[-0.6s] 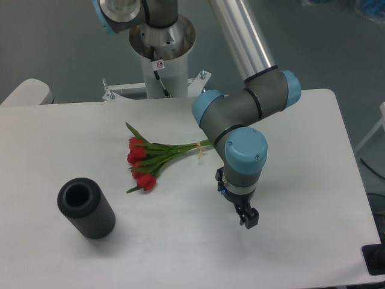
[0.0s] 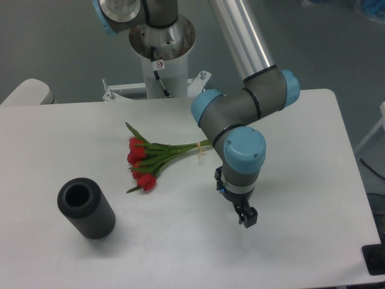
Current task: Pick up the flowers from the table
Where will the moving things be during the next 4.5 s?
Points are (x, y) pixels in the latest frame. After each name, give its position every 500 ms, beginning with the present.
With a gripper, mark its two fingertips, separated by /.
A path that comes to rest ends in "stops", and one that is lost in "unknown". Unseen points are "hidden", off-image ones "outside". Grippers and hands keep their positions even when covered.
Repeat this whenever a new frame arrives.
bouquet of red tulips: (166, 155) (166, 155) (166, 155) (166, 155) (167, 156) (172, 162) (186, 173) (198, 189) (208, 207) (219, 225)
gripper: (241, 220)/(224, 192) (235, 210)/(217, 183) (207, 176)/(193, 150) (190, 163)/(178, 138) (181, 160)/(176, 150) (182, 158)/(182, 157) (201, 166)/(201, 166) (217, 189)/(217, 189) (233, 211)/(233, 211) (236, 215)/(236, 215)

